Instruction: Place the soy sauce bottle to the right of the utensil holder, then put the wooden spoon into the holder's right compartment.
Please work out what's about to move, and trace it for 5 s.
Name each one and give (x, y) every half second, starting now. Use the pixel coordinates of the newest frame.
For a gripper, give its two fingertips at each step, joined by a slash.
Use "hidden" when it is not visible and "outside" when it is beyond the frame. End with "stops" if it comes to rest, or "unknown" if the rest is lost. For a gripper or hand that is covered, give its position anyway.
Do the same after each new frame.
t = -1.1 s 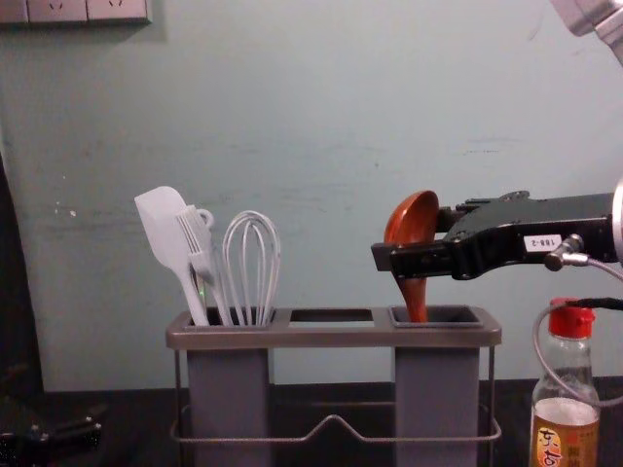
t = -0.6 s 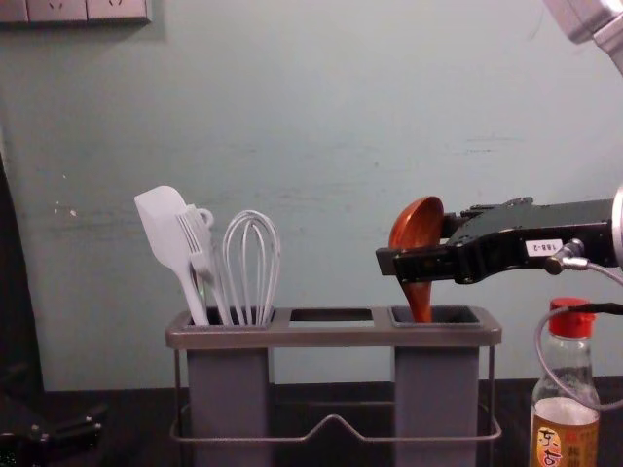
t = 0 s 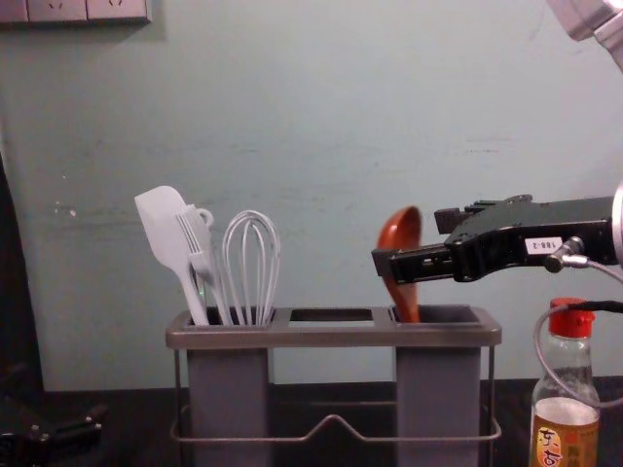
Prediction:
robot's right gripper: (381, 263)/(440, 222) (381, 263)/(440, 222) (397, 240)/(460, 194) (436, 216)/(511, 165) (501, 271)/(589, 216) (487, 400)/(585, 321) (489, 414)/(586, 325) (495, 419)/(591, 329) stops

